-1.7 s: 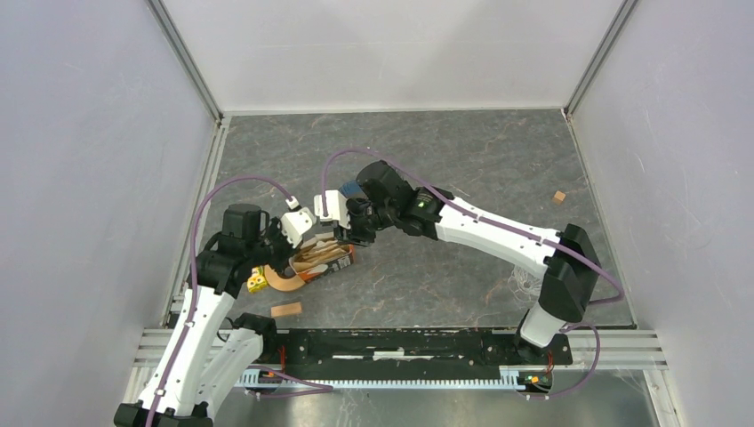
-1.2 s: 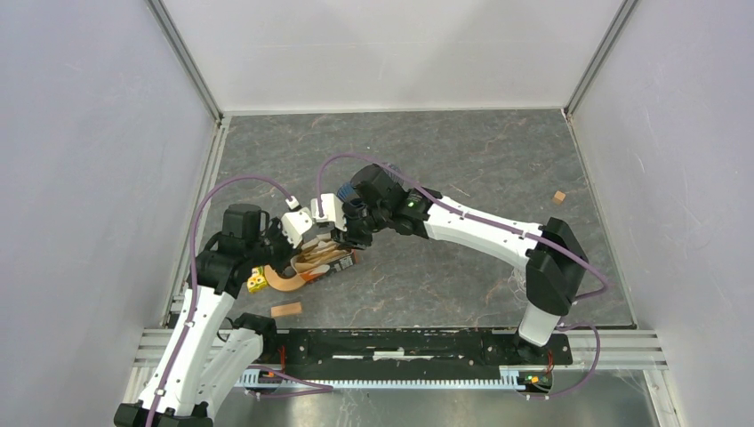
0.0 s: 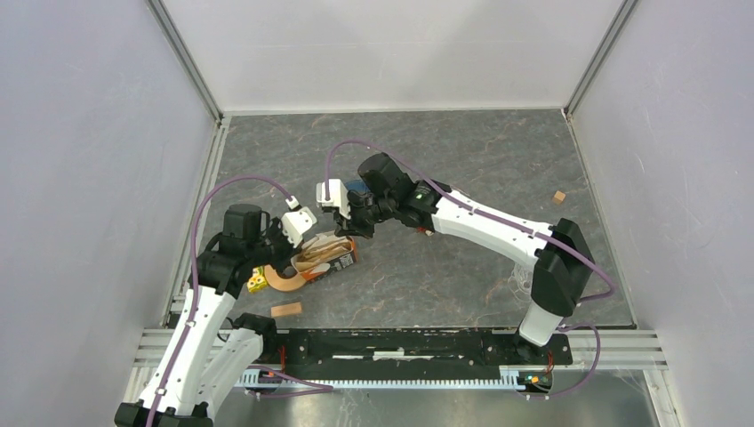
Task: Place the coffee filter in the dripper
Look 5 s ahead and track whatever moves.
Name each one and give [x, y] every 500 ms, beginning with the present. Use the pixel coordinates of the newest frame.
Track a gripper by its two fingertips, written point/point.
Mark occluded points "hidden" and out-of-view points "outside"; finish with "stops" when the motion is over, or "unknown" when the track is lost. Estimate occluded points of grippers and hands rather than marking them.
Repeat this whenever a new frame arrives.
orange coffee filter box: [324, 257] [324, 257] [324, 256] [324, 256] [313, 248] [294, 217] [277, 200] [272, 204] [261, 203] [260, 201] hidden
white paper coffee filter: [322, 239] [323, 238] [323, 237] [323, 237] [328, 230] [342, 236] [359, 221] [363, 220] [367, 221] [370, 238] [367, 247]
robot's left gripper: [301, 248]/[301, 248] [300, 247]/[300, 247] [300, 246]/[300, 246] [300, 246]/[300, 246] [290, 238]/[290, 238] [264, 214]/[264, 214] [257, 198]/[257, 198] [251, 200]/[256, 201] [230, 175]/[262, 181] [315, 176]/[330, 198] [370, 211]/[375, 233]
robot's right gripper: [336, 233]/[336, 233] [339, 229]/[339, 228] [342, 241]/[340, 217] [339, 236]/[339, 236] [345, 223]/[345, 223] [365, 229]/[365, 229] [380, 216]/[380, 216] [385, 216]/[385, 216] [389, 215]/[389, 215] [391, 232]/[391, 232] [388, 238]/[388, 238]

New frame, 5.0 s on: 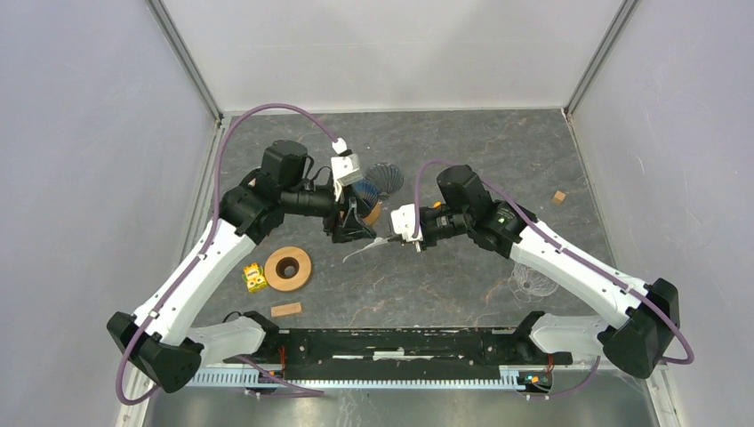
white paper coffee filter: [366, 248] [367, 248] [368, 249] [368, 251] [369, 253] [369, 252] [368, 250] [368, 251] [368, 254] [374, 254] [382, 246]
robot's left gripper: [371, 212]/[376, 234] [378, 225]/[381, 237] [378, 229]/[380, 239] [379, 234]/[380, 241] [377, 236]/[379, 242] [376, 237]/[377, 245] [375, 237]/[377, 245] [378, 241]/[378, 241] [382, 247]/[382, 247] [382, 239]/[382, 239] [382, 229]/[382, 229]
robot's right gripper: [388, 239]/[388, 239] [387, 239]/[387, 239] [387, 240]/[387, 240] [387, 242]/[387, 242] [387, 242]/[387, 242] [387, 241]/[387, 241] [387, 241]/[387, 241] [387, 241]/[387, 241] [388, 239]/[388, 239] [390, 239]/[389, 228] [403, 230]/[404, 198]

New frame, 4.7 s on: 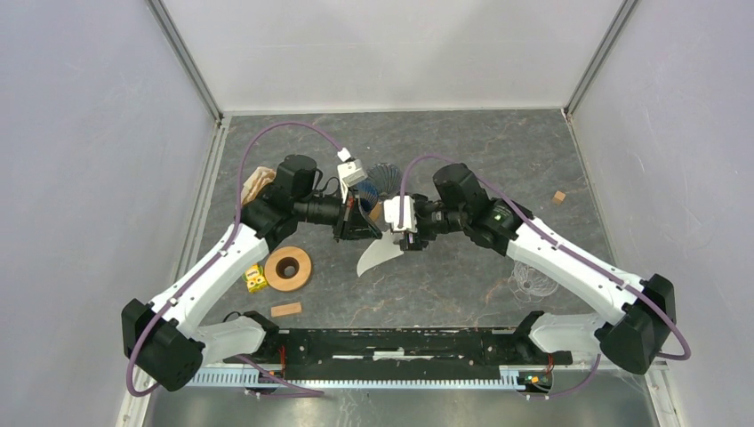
white paper coffee filter: [379, 254] [384, 238] [386, 241] [387, 243] stops
robot's right gripper: [394, 241]/[392, 213] [404, 233]/[406, 199] [392, 240]/[392, 235] [396, 246]/[396, 246] stops

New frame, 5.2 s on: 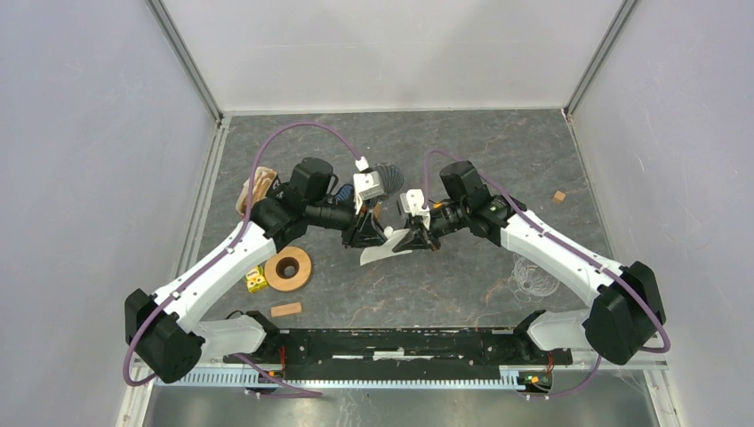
white paper coffee filter: [384, 248] [383, 243] [388, 167] [399, 159] [401, 159] hidden hidden [412, 173] stops
robot's left gripper: [388, 237]/[389, 242] [389, 240]/[389, 240] [390, 163]/[390, 163] [397, 154]/[397, 154] [399, 150]/[399, 150] [402, 155]/[402, 155] [405, 158]/[405, 158] [405, 158]/[405, 158] stops
robot's right gripper: [393, 248]/[393, 248] [391, 244]/[390, 241] [401, 179]/[415, 154] [413, 139]/[434, 124] [411, 150]/[427, 139] [408, 148]/[424, 137] [408, 152]/[422, 143] [414, 152]/[425, 145] [409, 158]/[423, 148] [420, 154]/[428, 149] [421, 154]/[421, 154]

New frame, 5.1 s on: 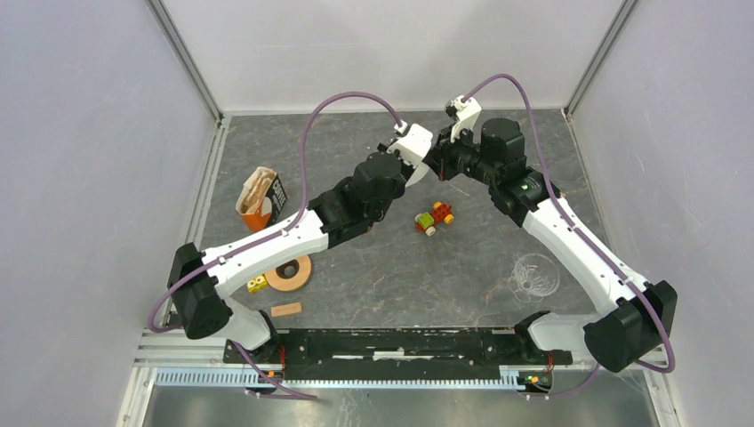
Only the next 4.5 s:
white paper coffee filter: [416, 172] [419, 170] [418, 171] [417, 173] [419, 176] [421, 177] [419, 178] [417, 187] [418, 199] [419, 203]
robot's left gripper: [400, 153]/[400, 153] [398, 150]/[398, 150] [398, 152]/[398, 152] [404, 156]/[404, 156] [405, 157]/[405, 157] [404, 157]/[404, 157] [401, 156]/[401, 156] [406, 164]/[406, 164] [412, 178]/[412, 178] [413, 184]/[413, 184]
robot's right gripper: [422, 154]/[422, 154] [428, 152]/[428, 152] [415, 160]/[423, 155] [408, 164]/[416, 159] [417, 160]/[417, 160] [425, 159]/[425, 159] [418, 166]/[422, 164] [418, 166]/[436, 153] [423, 168]/[440, 151] [423, 178]/[433, 163]

